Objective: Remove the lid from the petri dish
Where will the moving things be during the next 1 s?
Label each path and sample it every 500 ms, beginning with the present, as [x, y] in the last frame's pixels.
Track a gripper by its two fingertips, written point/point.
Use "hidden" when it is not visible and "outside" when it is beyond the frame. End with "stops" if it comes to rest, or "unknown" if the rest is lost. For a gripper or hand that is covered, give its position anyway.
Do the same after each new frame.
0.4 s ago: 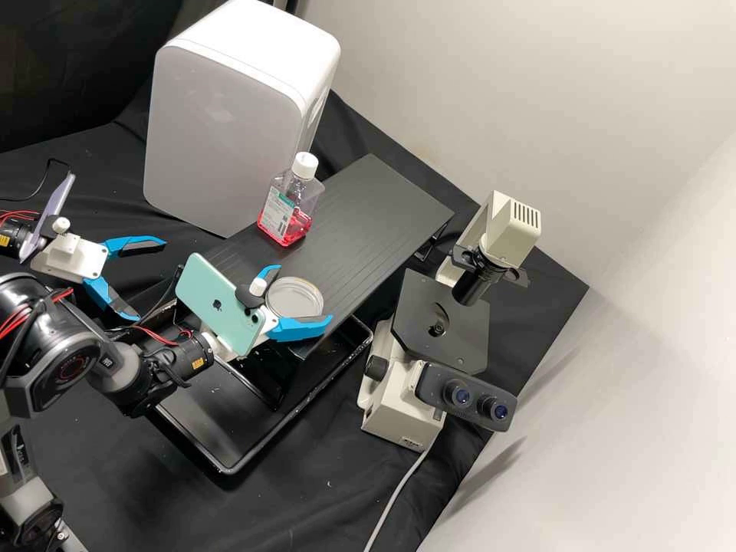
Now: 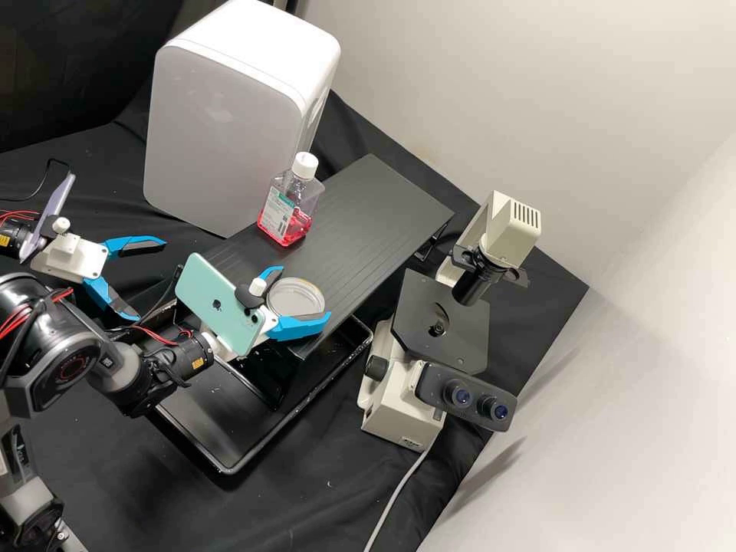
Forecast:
robot's right gripper: [325, 318]/[278, 272] [326, 313]/[278, 266] [310, 291]/[257, 246]

